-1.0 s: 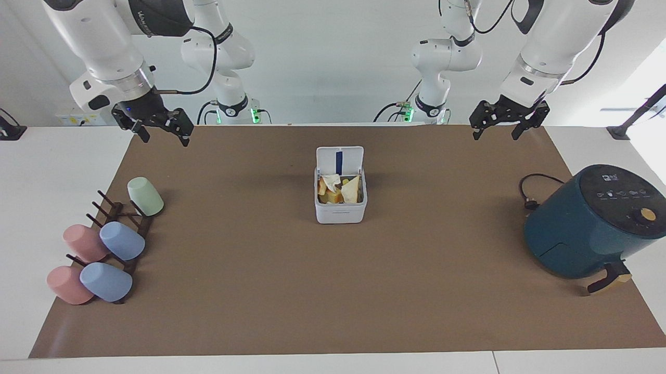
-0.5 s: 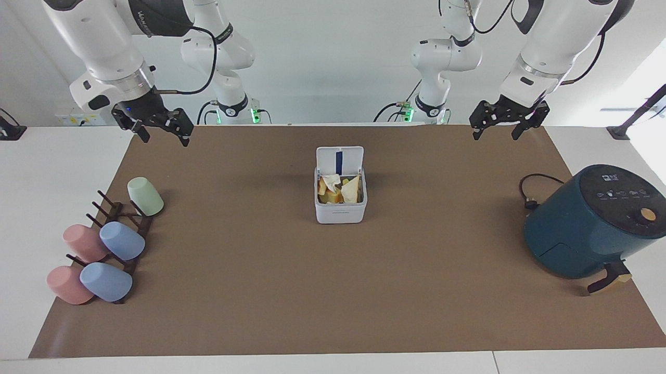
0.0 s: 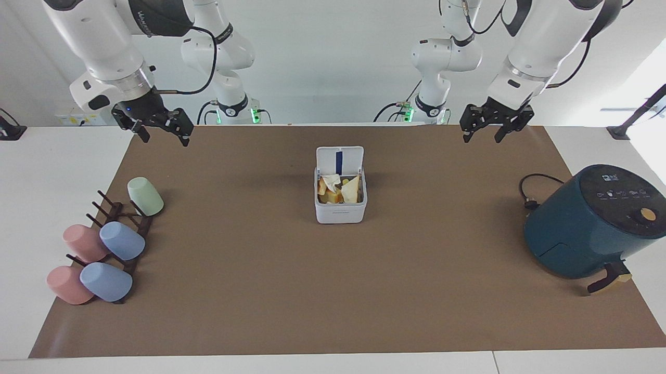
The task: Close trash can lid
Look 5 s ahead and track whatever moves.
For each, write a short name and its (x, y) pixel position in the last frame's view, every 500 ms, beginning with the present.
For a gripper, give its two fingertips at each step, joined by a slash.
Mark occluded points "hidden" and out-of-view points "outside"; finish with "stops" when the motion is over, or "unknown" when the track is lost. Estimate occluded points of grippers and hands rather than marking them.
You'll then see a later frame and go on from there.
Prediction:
white trash can lid: (339, 161) (339, 161) (339, 161) (339, 161) (339, 164) (339, 169) (340, 177) (340, 183) stops
robot's left gripper: (467, 140)/(496, 139) (386, 131)/(386, 131) (352, 133)/(352, 133) (342, 142)/(343, 142) (345, 152)/(345, 152) (345, 167)/(345, 167) (347, 184)/(347, 184) (346, 196)/(346, 196) (345, 200)/(346, 200) (345, 200)/(345, 200) (368, 191)/(368, 191)

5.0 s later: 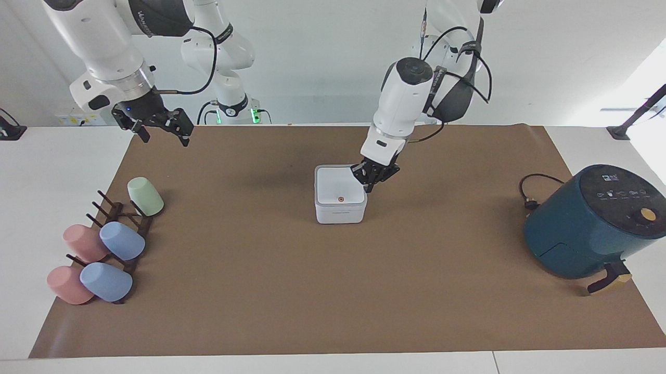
robot's left gripper: (368, 191)/(368, 191) (459, 173)/(464, 172) (490, 154)/(523, 154) (487, 133)/(521, 133) (489, 137)/(524, 137) (488, 134)/(523, 134) (489, 135)/(524, 135) (493, 136)/(528, 136) stops

